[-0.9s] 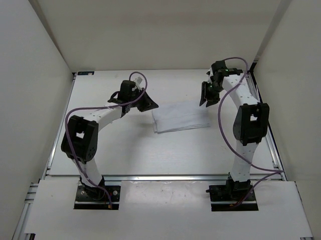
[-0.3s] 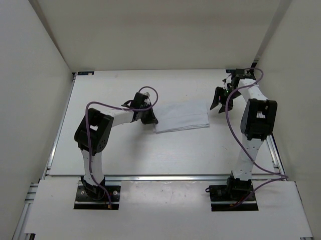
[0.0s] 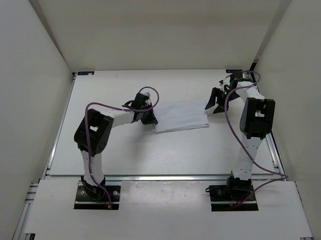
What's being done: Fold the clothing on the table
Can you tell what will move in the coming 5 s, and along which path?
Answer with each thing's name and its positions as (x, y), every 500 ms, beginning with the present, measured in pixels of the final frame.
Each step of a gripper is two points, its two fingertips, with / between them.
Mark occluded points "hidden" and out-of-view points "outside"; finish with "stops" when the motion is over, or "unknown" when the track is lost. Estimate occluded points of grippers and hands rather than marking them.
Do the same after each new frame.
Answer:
white folded cloth: (181, 117) (178, 118) (177, 120) (177, 121) (176, 122) (174, 123) (171, 124) (170, 125) (166, 125) (162, 126) (161, 127)
robot's left gripper: (156, 122)/(156, 122) (155, 123)/(155, 123) (140, 114)/(144, 112) (150, 124)/(150, 124) (160, 127)/(160, 127) (159, 127)/(159, 127) (157, 128)/(157, 128) (156, 128)/(156, 128) (153, 128)/(153, 128) (144, 126)/(144, 126) (140, 122)/(140, 122)
robot's right gripper: (205, 109)/(213, 113) (197, 118)/(197, 118) (198, 119)/(198, 119) (202, 121)/(202, 121) (204, 115)/(204, 115) (178, 117)/(178, 117) (164, 119)/(168, 121) (172, 104)/(174, 105) (167, 111)/(167, 111) (151, 125)/(151, 125) (161, 122)/(161, 122)

